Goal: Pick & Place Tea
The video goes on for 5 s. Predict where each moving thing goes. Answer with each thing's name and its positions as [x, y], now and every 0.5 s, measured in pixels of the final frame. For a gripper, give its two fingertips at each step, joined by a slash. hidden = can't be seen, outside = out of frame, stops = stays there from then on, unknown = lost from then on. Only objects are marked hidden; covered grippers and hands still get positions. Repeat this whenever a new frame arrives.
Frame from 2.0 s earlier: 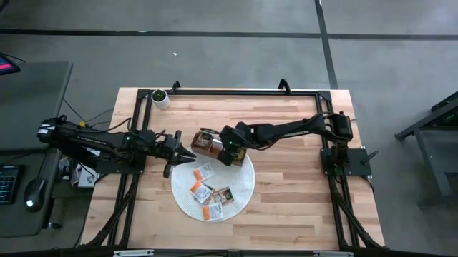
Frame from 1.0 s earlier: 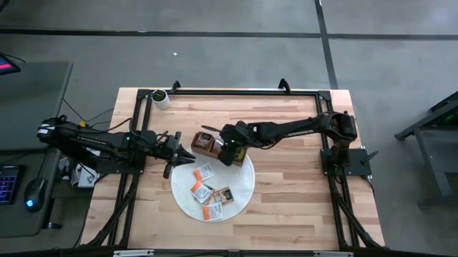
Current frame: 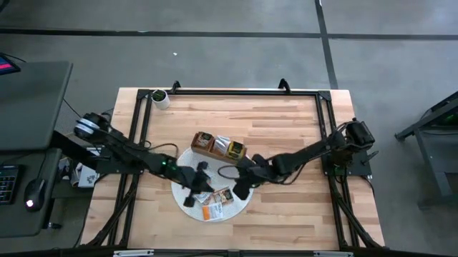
brown and green tea packet: [224, 196] [225, 195] [226, 195] [226, 195] [226, 196] [226, 196] [226, 196] [224, 195] [228, 185] [239, 162] [245, 156]
robot's left gripper: [213, 192]/[213, 192] [217, 197]/[217, 197] [216, 198]/[216, 198] [215, 198]/[215, 198] [216, 198]/[216, 198] [216, 198]/[216, 198] [216, 198]/[216, 198] [213, 199]/[213, 199] [212, 192]/[212, 192] [219, 173]/[219, 174] [231, 153]/[229, 163]
robot's right gripper: [235, 181]/[239, 175] [234, 185]/[238, 179] [231, 190]/[235, 185] [233, 197]/[238, 192] [229, 198]/[235, 194] [230, 196]/[234, 193] [232, 194]/[232, 194] [231, 194]/[231, 194] [232, 187]/[232, 187] [239, 160]/[239, 160] [251, 158]/[251, 158]

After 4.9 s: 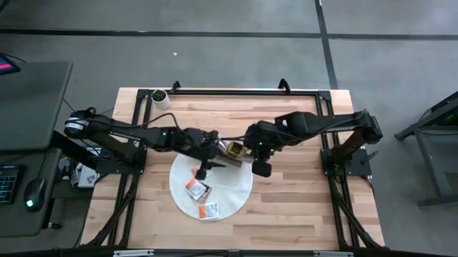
brown and green tea packet: [245, 156] [243, 156] [239, 153] [237, 152] [236, 150] [228, 147] [211, 139] [205, 138] stops
robot's left gripper: [228, 158]/[226, 166] [237, 145]/[234, 157] [241, 147]/[239, 159] [241, 148]/[240, 156] [240, 150]/[240, 150] [231, 144]/[231, 144] [207, 136]/[207, 136] [203, 137]/[203, 137] [204, 138]/[204, 138] [204, 134]/[205, 138] [195, 144]/[194, 147]
robot's right gripper: [250, 156]/[250, 156] [249, 158]/[249, 157] [244, 155]/[244, 155] [244, 154]/[244, 154] [243, 152]/[243, 152] [247, 150]/[251, 141] [256, 148]/[262, 138] [252, 150]/[258, 140] [252, 153]/[258, 143] [251, 154]/[258, 144] [233, 166]/[238, 156]

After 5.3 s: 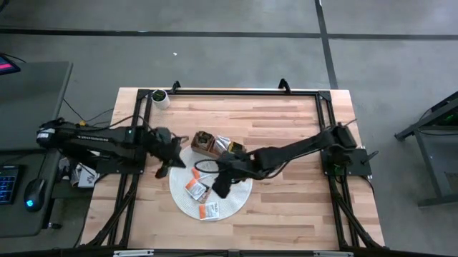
white and orange tea packet: [195, 188] [195, 188] [196, 189] [198, 191] [198, 191] [198, 191] [198, 191] [199, 190] [200, 188] [215, 171] [227, 153]
robot's left gripper: [186, 167]/[186, 167] [185, 185]/[185, 185] [190, 188]/[190, 188] [192, 189]/[192, 189] [192, 189]/[192, 189] [193, 189]/[193, 189] [193, 189]/[193, 189] [192, 191]/[192, 191] [188, 185]/[188, 185] [191, 178]/[191, 178] [199, 171]/[199, 171]
robot's right gripper: [216, 180]/[222, 171] [201, 189]/[208, 184] [202, 191]/[210, 187] [201, 195]/[209, 192] [200, 196]/[208, 194] [201, 191]/[207, 190] [204, 192]/[205, 192] [205, 194]/[205, 194] [206, 192]/[206, 192] [222, 174]/[222, 174] [236, 152]/[236, 152]

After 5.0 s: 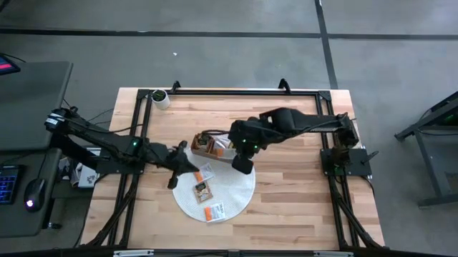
white and orange tea packet: [227, 153] [236, 163] [226, 158] [223, 153] [221, 153] [220, 149] [212, 141] [200, 135] [195, 136] stops
robot's left gripper: [199, 171]/[199, 171] [206, 146]/[206, 153] [218, 149]/[217, 158] [221, 150]/[220, 159] [220, 151]/[220, 157] [219, 148]/[219, 148] [215, 141]/[215, 141] [199, 134]/[199, 134] [196, 138]/[196, 138] stops
robot's right gripper: [236, 152]/[236, 152] [244, 162]/[244, 162] [235, 154]/[235, 154] [232, 148]/[232, 148] [230, 147]/[230, 147] [230, 144]/[230, 143] [242, 128]/[243, 128] [209, 145]/[210, 143] [202, 132]/[206, 124] [199, 138]/[202, 130] [199, 138]/[201, 132]

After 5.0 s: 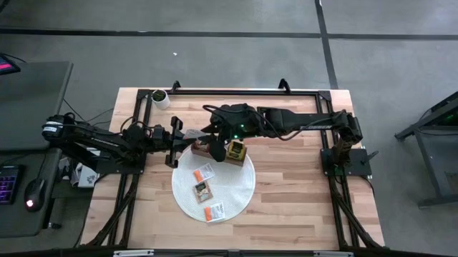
white and orange tea packet: [195, 137] [200, 137] [205, 138] [210, 138] hidden hidden hidden hidden hidden hidden hidden
robot's left gripper: [196, 139]/[196, 139] [197, 139]/[197, 139] [198, 137]/[197, 142] [193, 127]/[193, 140] [188, 125]/[189, 138] stops
robot's right gripper: [199, 138]/[201, 132] [200, 134]/[200, 134] [202, 133]/[202, 133] [217, 133]/[217, 133] [216, 140]/[216, 140] [218, 142]/[218, 142] [219, 147]/[219, 147] [222, 147]/[222, 147] [221, 146]/[221, 146] [221, 152]/[221, 152] [222, 154]/[222, 154]

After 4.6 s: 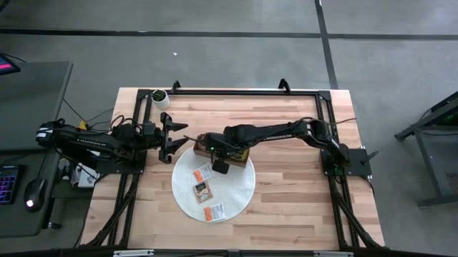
robot's left gripper: [188, 126]/[188, 139] [188, 126]/[188, 139] [193, 136]/[192, 148] [193, 162]/[191, 167] [187, 187]/[187, 187] [198, 203]/[198, 203] [209, 218]/[209, 218] [208, 214]/[208, 214] stops
robot's right gripper: [220, 154]/[220, 154] [223, 155]/[224, 154] [222, 148]/[225, 141] [221, 163]/[224, 155] [221, 178]/[225, 170] [219, 194]/[223, 187] [228, 207]/[231, 199] [226, 222]/[229, 216] [227, 210]/[232, 205] [220, 214]/[226, 207] [220, 213]/[225, 207]

